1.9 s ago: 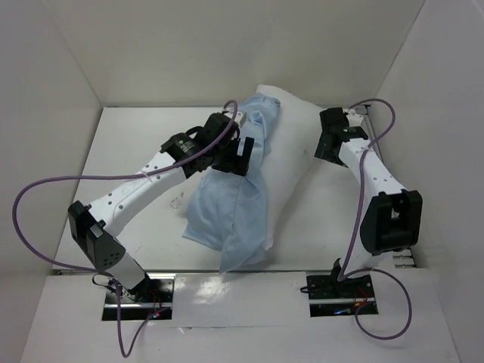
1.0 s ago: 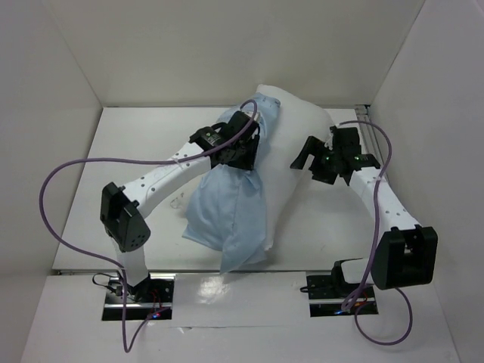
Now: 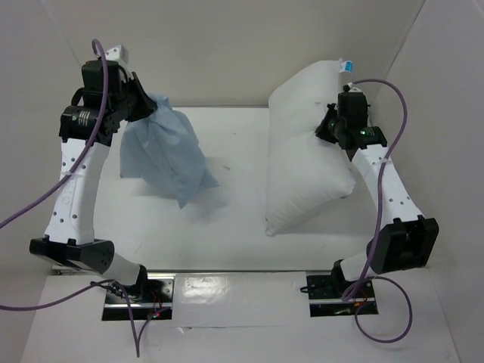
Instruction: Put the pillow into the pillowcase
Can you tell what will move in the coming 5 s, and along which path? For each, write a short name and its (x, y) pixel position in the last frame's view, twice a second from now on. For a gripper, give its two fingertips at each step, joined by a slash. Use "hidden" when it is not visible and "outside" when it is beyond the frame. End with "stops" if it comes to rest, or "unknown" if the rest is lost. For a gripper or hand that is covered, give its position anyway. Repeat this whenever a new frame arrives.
white pillow: (310, 147) (334, 160) stops
light blue pillowcase: (164, 150) (180, 142) (191, 152) (194, 147) (200, 138) (217, 121) (222, 171) (222, 178) (207, 168) (210, 128) (219, 165)
robot's left gripper: (155, 104)/(155, 104) (163, 104)/(163, 104) (194, 112)/(194, 112) (195, 113)/(195, 113) (172, 92)/(172, 92) (184, 85)/(184, 85) (141, 158)/(156, 146) (155, 167)/(171, 155) (159, 140)/(159, 140) (243, 109)/(244, 109) (224, 163)/(234, 167)
robot's right gripper: (318, 130)/(319, 130) (274, 114)/(302, 116) (198, 193)/(223, 182) (204, 184)/(208, 183) (249, 103)/(249, 103) (257, 94)/(257, 94) (261, 174)/(281, 167) (254, 203)/(278, 201) (237, 193)/(261, 192) (286, 130)/(307, 142) (304, 142)/(326, 153)

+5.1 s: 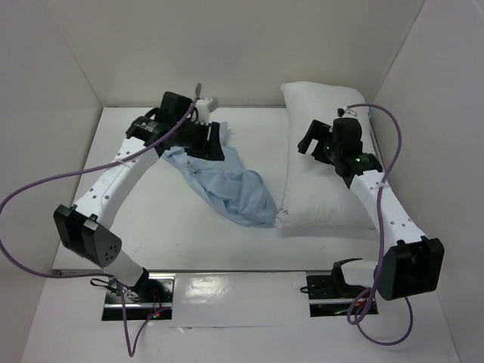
light blue pillowcase: (221, 177) (221, 177) (219, 174) (206, 160) (197, 166) (198, 173) (199, 173) (199, 173) (207, 163) (208, 159) (208, 168)
robot's left gripper: (213, 155)/(224, 158) (178, 165)/(195, 158) (196, 165)/(196, 165) (181, 115)/(181, 115) (176, 123)/(176, 123) (178, 133)/(178, 133) (177, 136)/(177, 136) (167, 147)/(184, 137) (175, 143)/(175, 143) (144, 123)/(144, 123) (135, 135)/(154, 126)
robot's right gripper: (299, 145)/(322, 154) (237, 204)/(260, 194) (253, 210)/(253, 210) (255, 170)/(255, 170) (238, 211)/(262, 202) (179, 162)/(201, 154) (174, 155)/(179, 153) (194, 163)/(194, 163) (240, 137)/(240, 137) (275, 132)/(275, 132) (270, 122)/(288, 128)

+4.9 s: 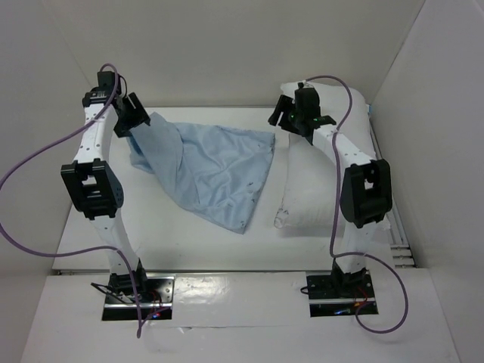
white pillow: (333, 159) (333, 159) (331, 161) (339, 163) (336, 163) (334, 163) (330, 163) (318, 186) (311, 191) (306, 190) (305, 189)
light blue pillowcase: (208, 168) (206, 168) (206, 168) (206, 168) (206, 168) (206, 167) (203, 164) (198, 163) (194, 163) stops
robot's left gripper: (132, 134)/(149, 124) (201, 147)/(220, 147) (203, 167)/(220, 165) (209, 165)/(227, 164) (236, 192)/(253, 197) (249, 197)/(249, 197) (232, 172)/(232, 172) (209, 165)/(209, 165) (186, 159)/(186, 159) (186, 152)/(186, 152) (187, 150)/(187, 150)
robot's right gripper: (269, 120)/(285, 126) (287, 118)/(311, 125) (285, 159)/(309, 162) (311, 157)/(333, 161) (292, 140)/(317, 144) (303, 136)/(328, 143) (300, 136)/(307, 137) (302, 156)/(302, 156) (293, 173)/(293, 173) (294, 181)/(322, 185) (313, 196)/(324, 205)

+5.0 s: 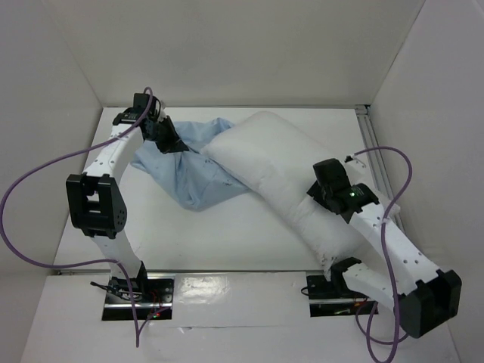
white pillow: (305, 189) (307, 168) (309, 174) (314, 189) (312, 194) (315, 200) (329, 194) (324, 194) (320, 194) (316, 207) (309, 208)
light blue pillowcase: (193, 160) (192, 157) (189, 158) (184, 161) stops
robot's left gripper: (187, 149)/(187, 149) (187, 146)/(187, 146) (187, 145)/(187, 145) (184, 149)/(184, 149) (186, 165)/(186, 165) (187, 194)/(187, 194) (168, 172)/(189, 169) (198, 161)/(217, 165) (202, 175)/(202, 175) (190, 136)/(190, 136) (196, 145)/(196, 145)
robot's right gripper: (314, 190)/(326, 199) (310, 143)/(336, 151) (279, 146)/(288, 149) (298, 170)/(298, 170) (267, 148)/(292, 149) (249, 170)/(252, 170) (276, 157)/(276, 157) (269, 158)/(269, 158) (266, 157)/(266, 157) (252, 176)/(252, 176) (234, 191)/(234, 191)

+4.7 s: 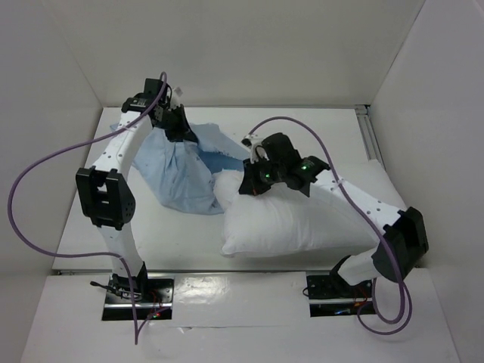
white pillow: (312, 213) (307, 205) (302, 197) (300, 194) (298, 196) (296, 199) (298, 201) (300, 201) (303, 197) (304, 191) (304, 191)
robot's left gripper: (196, 141)/(196, 141) (193, 152)/(193, 152) (194, 163)/(194, 163) (198, 166)/(198, 166) (207, 142)/(207, 142) (211, 165)/(211, 165) (208, 165)/(208, 165) (204, 161)/(204, 161) (201, 154)/(207, 153) (182, 176)/(196, 172) (195, 199)/(208, 190)
robot's right gripper: (240, 191)/(240, 191) (229, 168)/(229, 168) (240, 144)/(240, 144) (243, 143)/(243, 143) (230, 155)/(230, 155) (234, 156)/(234, 156) (226, 148)/(249, 149) (211, 203)/(231, 186) (227, 185)/(227, 185) (234, 171)/(234, 171) (233, 172)/(233, 172)

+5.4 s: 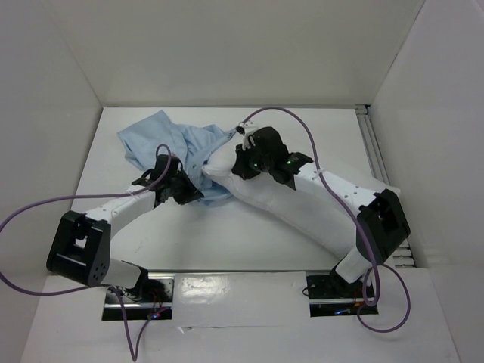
white pillow: (304, 191) (303, 183) (298, 180) (294, 188) (292, 184) (291, 180) (289, 184) (287, 188) (286, 188) stops
light blue pillowcase: (181, 157) (181, 155) (175, 152) (173, 157) (170, 157) (167, 156) (167, 160) (166, 164) (165, 161) stops
robot's left gripper: (202, 195)/(202, 195) (202, 162)/(202, 162) (198, 168)/(198, 168) (195, 173)/(195, 173) (192, 160)/(192, 160) (193, 160)/(193, 160) (186, 162)/(200, 159) (185, 150)/(203, 147) (200, 143)/(200, 143) (223, 136)/(223, 136) (225, 136)/(225, 136)
robot's right gripper: (234, 170)/(234, 170) (233, 150)/(233, 150) (222, 155)/(222, 155) (228, 158)/(228, 158) (232, 164)/(232, 164) (223, 141)/(223, 141) (215, 182)/(215, 182) (212, 182)/(212, 182) (212, 183)/(212, 183) (203, 190)/(210, 186) (236, 139)/(262, 133)

